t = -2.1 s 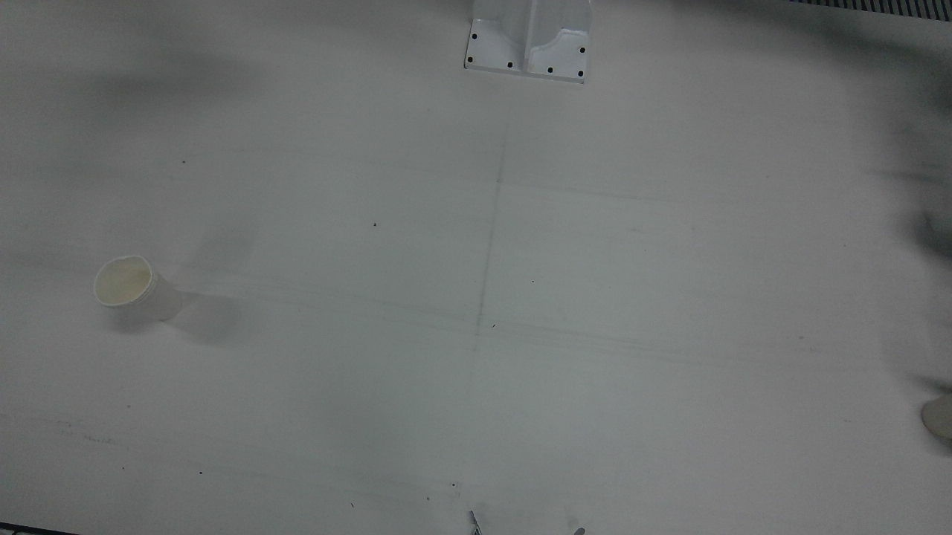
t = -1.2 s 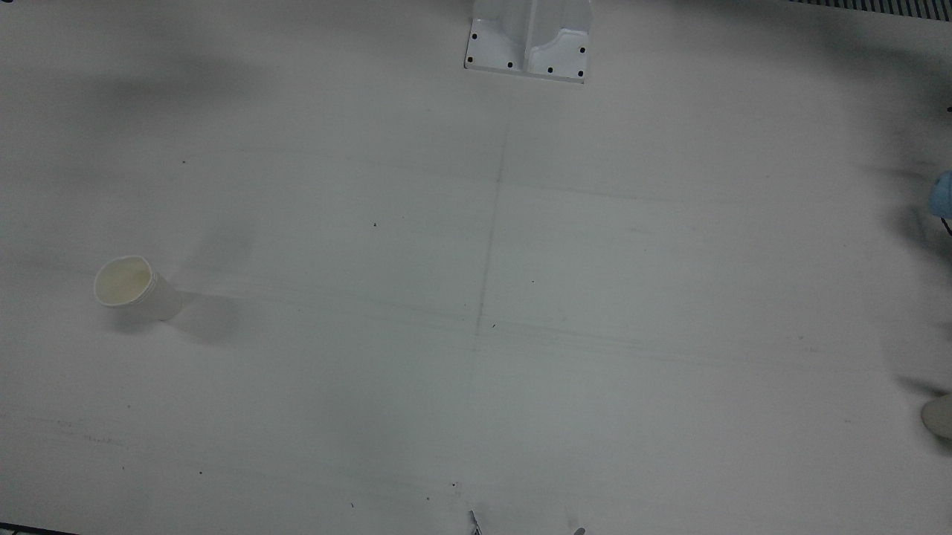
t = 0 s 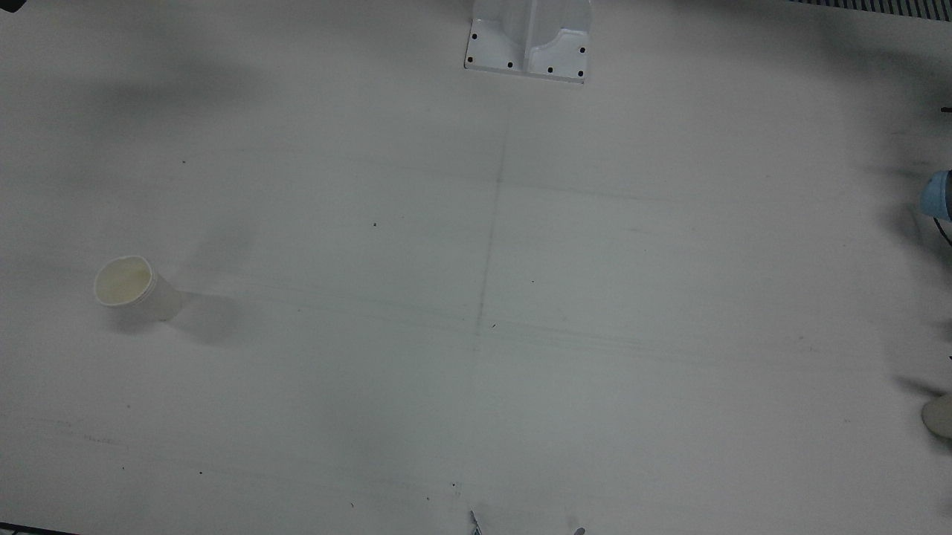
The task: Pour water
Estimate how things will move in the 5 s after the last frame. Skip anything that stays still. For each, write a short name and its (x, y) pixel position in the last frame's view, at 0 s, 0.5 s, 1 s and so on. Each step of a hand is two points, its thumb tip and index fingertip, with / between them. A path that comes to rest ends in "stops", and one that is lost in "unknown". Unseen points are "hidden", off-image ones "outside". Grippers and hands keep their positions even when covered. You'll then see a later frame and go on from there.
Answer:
right robot hand: outside outside outside outside outside (940, 353)/(950, 461) (928, 351)/(950, 461) (924, 352)/(950, 461) (923, 353)/(950, 461) (922, 354)/(950, 461) (918, 363)/(947, 452)

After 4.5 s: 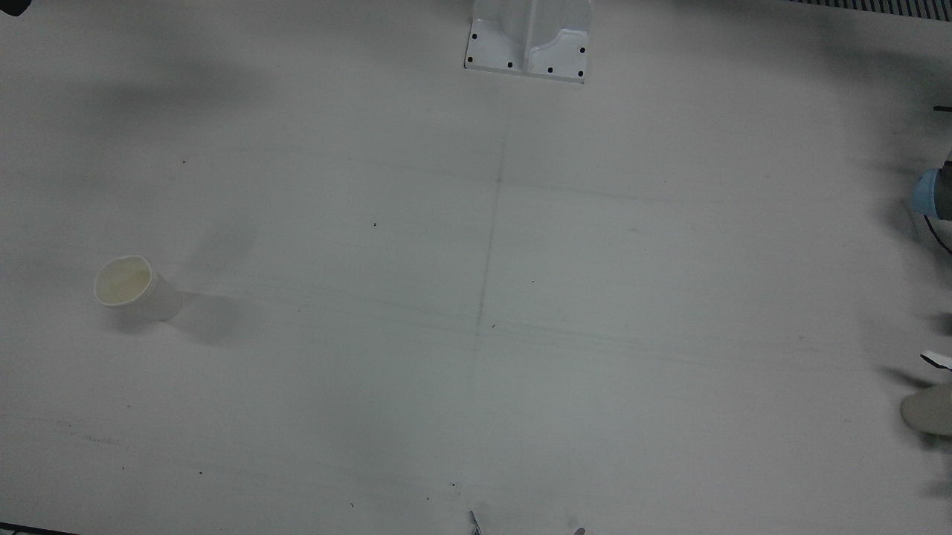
gray cup: (934, 412) (934, 412) (934, 412) (936, 414) (936, 415) (936, 409) (941, 399) (945, 390) (947, 383) (949, 376) (950, 372)
left robot hand: outside outside outside outside outside outside outside (121, 195)/(0, 301) (79, 206)/(0, 283) (37, 217)/(0, 265) (62, 218)/(0, 272)
right robot hand: (922, 354)/(950, 461) (918, 363)/(947, 452) (915, 373)/(944, 443) (916, 383)/(945, 439) (919, 389)/(946, 439) (927, 383)/(946, 436) (938, 371)/(949, 426) (946, 363)/(950, 419) outside outside outside

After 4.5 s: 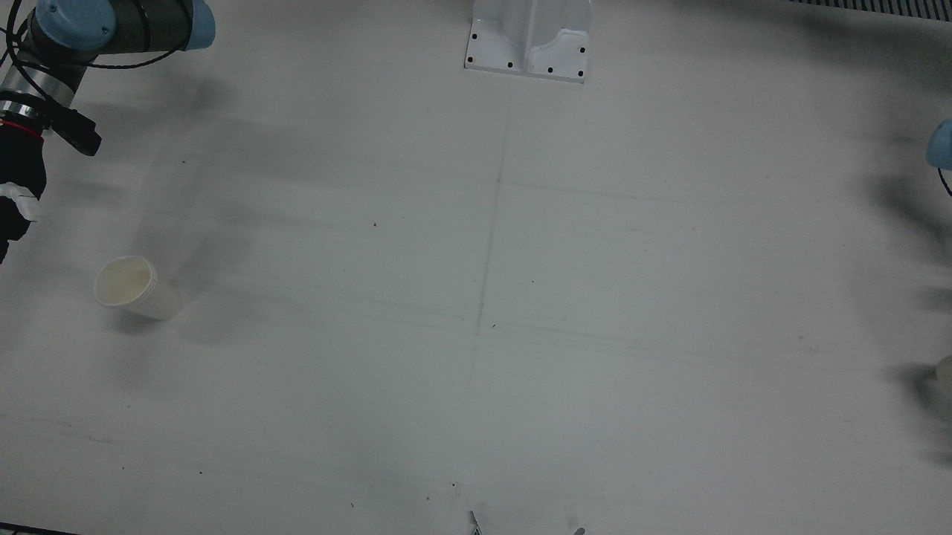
left robot hand: (37, 217)/(0, 265) (62, 218)/(0, 272) (88, 219)/(0, 280) (111, 222)/(1, 287) (128, 231)/(3, 296) (145, 240)/(6, 304) (155, 247)/(8, 311) (155, 252)/(8, 314) (155, 257)/(9, 317) (156, 263)/(14, 322) (158, 269)/(21, 329)

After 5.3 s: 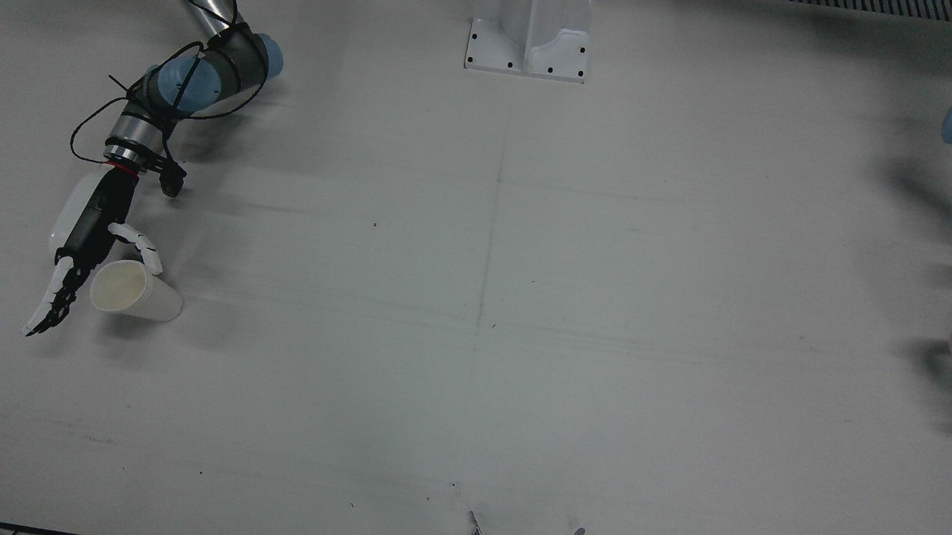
white paper cup: (134, 291) (138, 292) (140, 293) (143, 287) (149, 279) (140, 270) (109, 262) (79, 254) (58, 226) (43, 184) (145, 171)
gray cup: hidden hidden hidden hidden hidden hidden hidden (895, 361) (813, 331) (680, 281) (581, 237)
left robot hand: (159, 273)/(25, 333) (175, 279)/(45, 341) (184, 282)/(65, 346) (189, 283)/(96, 332) (192, 283)/(131, 310) (186, 281)/(141, 295) (161, 273)/(110, 288) (137, 266)/(79, 282) (119, 239)/(52, 254) (106, 199)/(27, 213) (205, 188)/(138, 197)
right robot hand: outside outside outside outside outside outside outside (858, 327)/(870, 385) (780, 297)/(782, 350) (653, 248)/(640, 293) (573, 205)/(543, 246)

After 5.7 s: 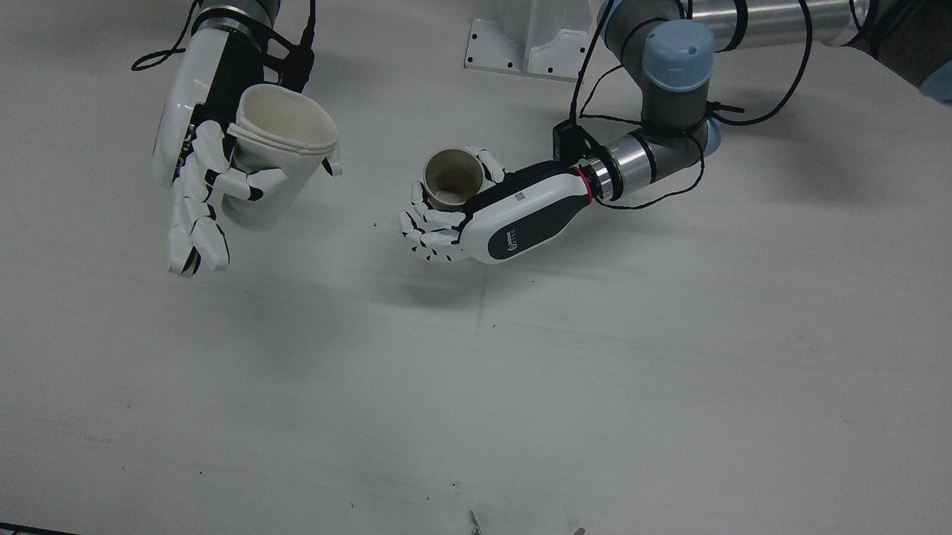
white paper cup: (278, 153) (310, 139) (341, 126) (336, 127) (253, 132) (147, 138) (42, 144) (4, 171) stops
gray cup: (452, 180) (452, 179) (452, 178) (451, 175) (538, 230) (650, 303) (763, 376) (897, 418) hidden hidden hidden
left robot hand: (336, 172)/(284, 177) (356, 165)/(318, 168) (375, 158)/(351, 160) (368, 160)/(341, 165) (294, 163)/(253, 171) (200, 165)/(143, 177) (106, 168)/(33, 183) (22, 186)/(0, 201) stops
right robot hand: (469, 149)/(416, 184) (469, 147)/(415, 184) (469, 146)/(414, 183) (469, 142)/(412, 179) (541, 197)/(498, 238) (634, 270)/(611, 315) (727, 343)/(723, 392) (858, 388)/(866, 438) outside outside outside

